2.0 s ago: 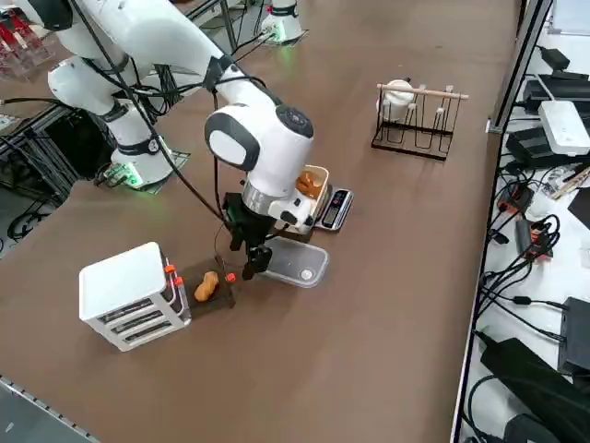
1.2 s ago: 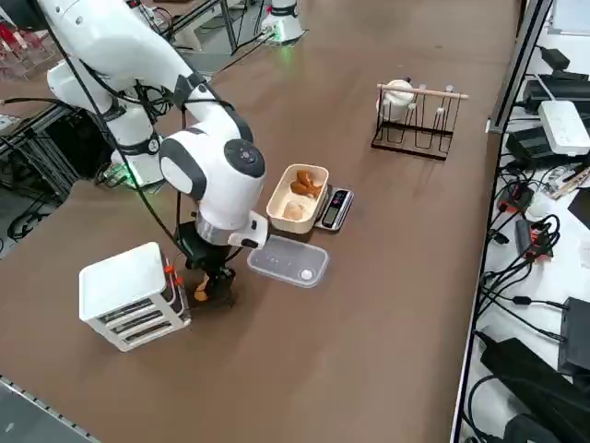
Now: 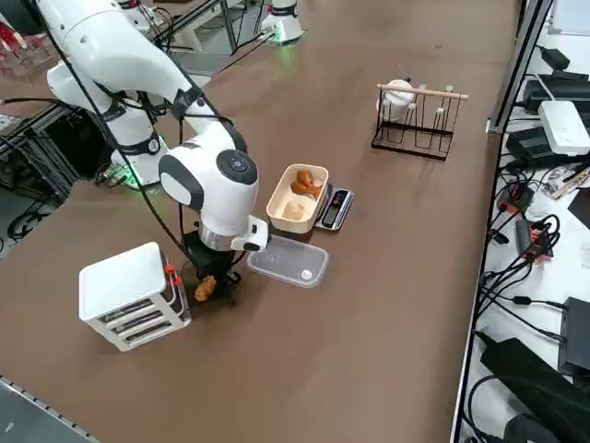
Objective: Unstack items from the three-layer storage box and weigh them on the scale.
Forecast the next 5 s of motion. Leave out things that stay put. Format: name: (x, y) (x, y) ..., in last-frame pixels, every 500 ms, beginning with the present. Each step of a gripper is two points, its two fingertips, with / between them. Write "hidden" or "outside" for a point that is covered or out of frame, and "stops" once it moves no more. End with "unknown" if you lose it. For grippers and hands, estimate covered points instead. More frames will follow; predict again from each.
toy fried chicken drumstick: (206, 288) (205, 290) (200, 292) (206, 277) (232, 239) (263, 212) (290, 203) (301, 200) (298, 202) stops
gripper: (216, 295)/(202, 277) (216, 297)/(202, 280) (209, 297)/(200, 286) (213, 286)/(206, 274) (232, 249)/(227, 236) (279, 202)/(278, 188) (291, 193)/(293, 168) (277, 212)/(279, 184) (254, 237)/(254, 235) (244, 261)/(244, 261) (231, 269)/(231, 268)

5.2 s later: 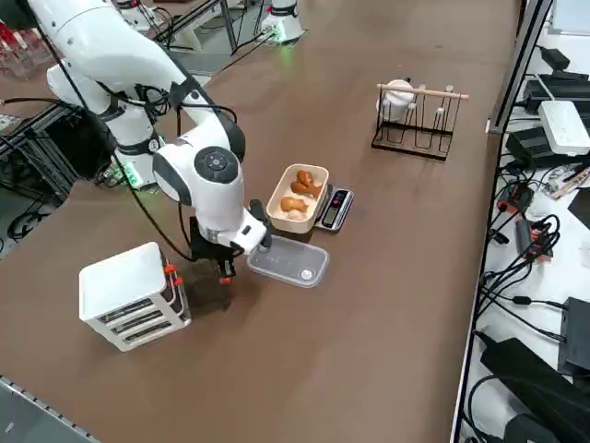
dark translucent drawer with orange handle: (199, 290) (180, 296) (166, 300) stops
gripper: (224, 272)/(224, 272) (197, 275)/(197, 274) (187, 279)/(187, 279) (188, 281)/(188, 280) (186, 282)/(186, 282) (185, 280)/(185, 280) (202, 257)/(202, 257) (229, 243)/(235, 228) (238, 211)/(261, 179) (269, 124)/(292, 99) (296, 78)/(315, 57)

